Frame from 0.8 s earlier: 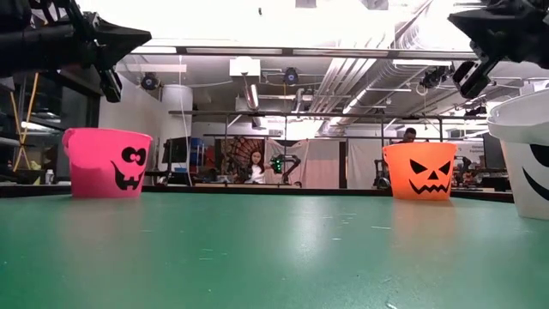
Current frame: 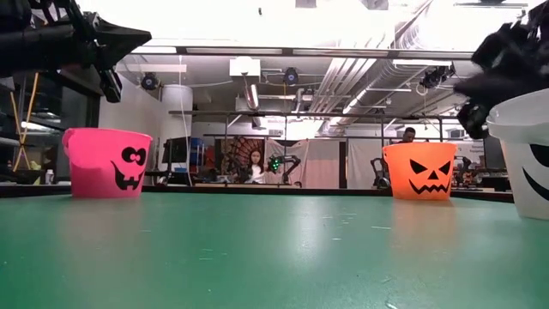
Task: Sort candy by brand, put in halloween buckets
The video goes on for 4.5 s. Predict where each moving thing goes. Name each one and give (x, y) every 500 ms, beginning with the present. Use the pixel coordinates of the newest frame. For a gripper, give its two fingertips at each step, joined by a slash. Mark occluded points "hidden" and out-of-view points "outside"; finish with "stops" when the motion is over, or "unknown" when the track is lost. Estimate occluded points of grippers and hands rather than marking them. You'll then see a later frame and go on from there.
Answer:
robot's right gripper: (455, 84)/(455, 84) (457, 97)/(457, 97) stops

